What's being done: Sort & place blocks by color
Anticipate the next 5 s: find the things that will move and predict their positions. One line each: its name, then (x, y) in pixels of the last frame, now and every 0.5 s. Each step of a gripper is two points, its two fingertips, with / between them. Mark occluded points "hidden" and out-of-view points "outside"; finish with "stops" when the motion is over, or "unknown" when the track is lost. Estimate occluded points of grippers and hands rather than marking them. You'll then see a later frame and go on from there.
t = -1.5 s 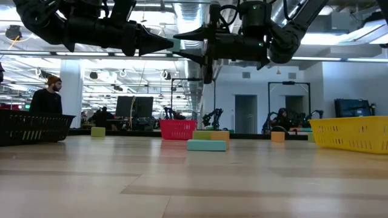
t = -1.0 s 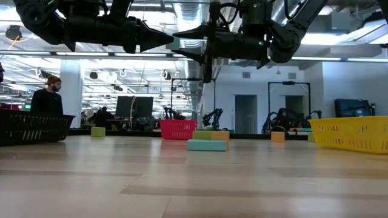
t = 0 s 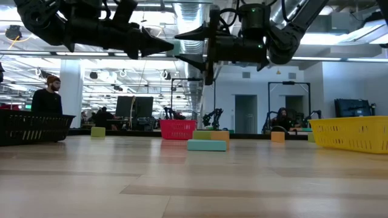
mint green block: (173, 48) (176, 74) (179, 100) (179, 112) hidden hidden hidden hidden hidden hidden hidden
long yellow-green block: (206, 137) (206, 137) (206, 137) (206, 137) (206, 137) (206, 137) (206, 137) (206, 137) (200, 133) (170, 115) (140, 96)
robot's left gripper: (171, 46)/(172, 48) (161, 70)/(164, 71) (175, 96)/(178, 96) (177, 110)/(181, 110) (167, 104)/(174, 103) (151, 82)/(154, 80) (172, 80)/(170, 76) (212, 112)/(214, 116) (204, 131)/(206, 135) (206, 135)/(208, 139) (188, 111)/(189, 112)
robot's right gripper: (177, 37)/(177, 56) (185, 56)/(187, 74) (196, 40)/(196, 58) (225, 51)/(231, 64) (246, 70)/(256, 78) (255, 71)/(263, 80) (261, 68)/(263, 78) (261, 67)/(263, 77) (260, 66)/(262, 77) stops

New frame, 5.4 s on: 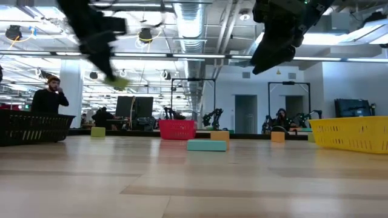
long yellow-green block: (116, 82) (65, 99) (42, 92) (12, 95) (12, 102) (12, 107) hidden hidden hidden hidden hidden
black plastic basket: (33, 127) (29, 127) (22, 127) stops
robot's left gripper: (110, 81)/(111, 81) (55, 105)/(56, 105) (22, 84)/(22, 84) outside outside (3, 100)/(0, 101) (5, 92)/outside (71, 61)/(50, 37) outside (16, 15)/outside outside
robot's right gripper: (251, 63)/(254, 73) (243, 62)/(247, 71) (241, 66)/(246, 73) (243, 65)/(247, 72) (245, 65)/(248, 72) (246, 66)/(249, 73) (246, 66)/(249, 73) (249, 62)/(250, 71) (248, 54)/(249, 66) (250, 26)/(248, 47) (269, 3)/(261, 32)

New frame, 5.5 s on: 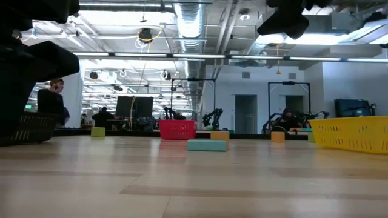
flat mint green block: hidden hidden hidden (150, 142) (196, 140) (199, 140) (200, 140) (202, 140) (203, 137) (206, 121) (192, 114)
robot's left gripper: (1, 136)/outside outside (9, 156)/outside (126, 77)/(125, 77) (163, 30)/(163, 30) (167, 48)/(167, 43) (164, 58)/(163, 53) (163, 60)/(162, 55) (162, 63)/(161, 57) (153, 54)/(152, 48) (141, 50)/(142, 45)
robot's right gripper: (271, 5)/(262, 33) (276, 14)/(265, 39) (276, 14)/(265, 39) (295, 14)/(280, 36) (287, 36)/(271, 46) (227, 75)/(219, 77) (204, 113)/(198, 116) (204, 135)/(198, 134) (208, 151)/(203, 149) (205, 119)/(204, 120) (178, 103)/(180, 104)

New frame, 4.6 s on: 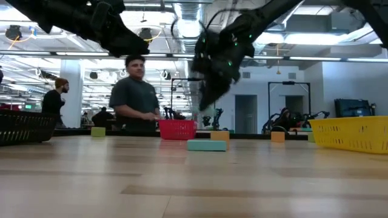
flat mint green block: (202, 111) (189, 115) (177, 119) hidden hidden hidden hidden hidden hidden hidden hidden
mint green block: hidden hidden hidden hidden hidden hidden hidden hidden hidden (308, 56) (254, 76)
robot's left gripper: (149, 52)/(148, 47) (141, 50)/(142, 46) (140, 53)/(141, 48) (139, 56)/(139, 52) (129, 58)/(123, 48) (140, 47)/(136, 42) (148, 52)/(144, 51) (149, 54)/(145, 52) (148, 55)/(144, 52) (146, 59)/(142, 55) (145, 60)/(142, 54)
robot's right gripper: (200, 107)/(198, 109) (176, 107)/(179, 109) (171, 114)/(177, 116) (177, 96)/(184, 99) (225, 61)/(226, 70) (348, 24)/(339, 57) outside outside outside (359, 73)/(347, 81) (196, 38)/(198, 42)

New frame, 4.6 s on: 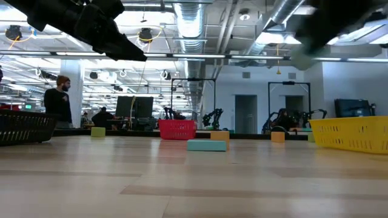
mint green block: (308, 56) (241, 81) (186, 104) hidden hidden hidden hidden hidden hidden hidden hidden
robot's left gripper: (146, 59)/(143, 55) (144, 62)/(140, 56) (143, 64)/(140, 59) (142, 66)/(139, 61) (132, 80)/(128, 76) (96, 48)/(70, 20) (6, 45)/outside outside outside outside outside
robot's right gripper: (303, 53)/(296, 61) (191, 51)/(193, 55) (182, 103)/(186, 106) (176, 105)/(183, 109) (187, 99)/(193, 105) (213, 85)/(215, 92) (228, 74)/(229, 83) (230, 73)/(229, 82) (232, 71)/(230, 80) stops

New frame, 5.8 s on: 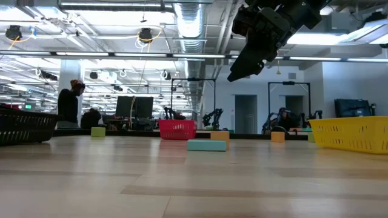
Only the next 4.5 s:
robot's left gripper: outside outside outside outside outside outside outside outside (49, 96)/(48, 95) (24, 89)/(24, 89)

